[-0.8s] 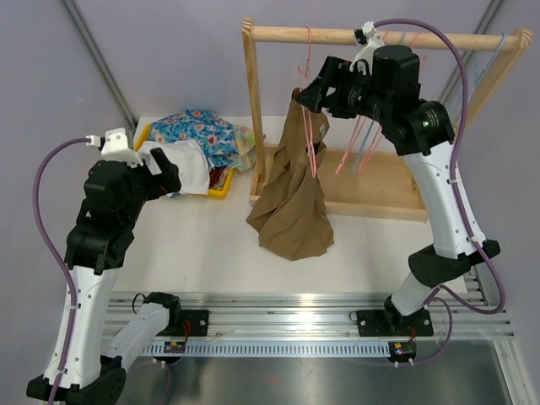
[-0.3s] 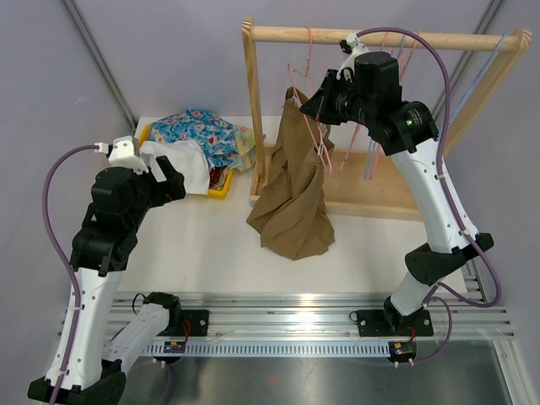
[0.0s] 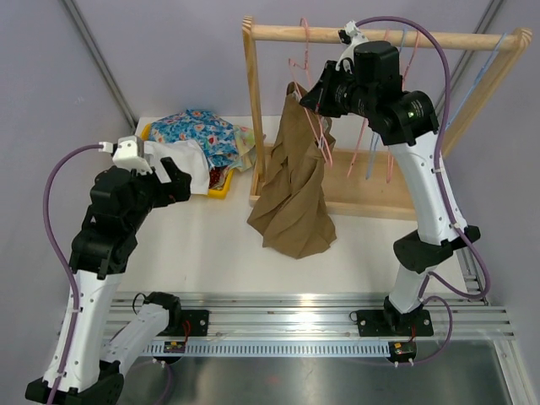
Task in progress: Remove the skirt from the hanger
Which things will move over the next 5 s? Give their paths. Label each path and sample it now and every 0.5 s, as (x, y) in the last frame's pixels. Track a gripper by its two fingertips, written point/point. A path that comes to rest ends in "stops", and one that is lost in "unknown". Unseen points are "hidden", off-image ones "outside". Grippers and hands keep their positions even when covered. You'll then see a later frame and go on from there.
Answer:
brown pleated skirt: (294, 184) (298, 184) (301, 189) (309, 188) (323, 194) (335, 204) (333, 207) (327, 208) (296, 197) (254, 189) (227, 193)
pink wire hanger: (311, 100) (319, 105) (327, 111) (337, 113) (350, 108) (356, 100) (354, 101) (362, 124) (371, 162) (374, 193) (372, 197)
robot's left gripper: (157, 180)/(190, 175) (249, 161)/(278, 175) (306, 161)/(331, 180) (334, 167)/(335, 168) (349, 171)/(350, 172) (360, 198)/(361, 198) (334, 221)/(334, 222) (321, 209)/(321, 209) (284, 133)/(285, 133) (221, 112)/(221, 112) (176, 121)/(177, 121)
robot's right gripper: (304, 102)/(304, 102) (311, 109)/(311, 109) (319, 111)/(319, 111) (331, 111)/(331, 111) (340, 108)/(340, 108) (349, 100)/(349, 100) (350, 98)/(350, 98) (352, 106)/(352, 106) (365, 162)/(365, 162) (365, 176)/(365, 176) (361, 191)/(361, 191)

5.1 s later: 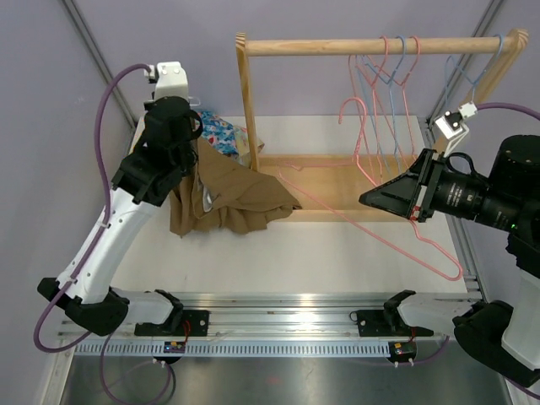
brown pleated skirt: (221, 190) (184, 169) (194, 174) (198, 179) (198, 179) (194, 177) stops
pink wire hanger: (372, 197) (370, 199) (370, 192) (362, 145) (346, 110) (336, 106) (330, 103) (329, 102) (328, 101) (324, 101) (322, 103)
robot's left gripper: (167, 111)/(167, 110) (152, 59)/(152, 59) (195, 121)/(196, 121) (163, 154)/(189, 147) (154, 139)/(185, 129) (166, 142)/(198, 137) (151, 144)/(186, 139) (151, 206)/(183, 205) (149, 216)/(181, 212) stops
robot's right gripper: (360, 195)/(360, 195) (356, 199)/(356, 199) (357, 192)/(357, 192) (353, 151)/(353, 151) (337, 105)/(337, 105) (329, 103)/(329, 103) (331, 109)/(364, 117) (385, 188)/(413, 191) (405, 213)/(434, 220) (394, 211)/(424, 218) (390, 213)/(419, 218)

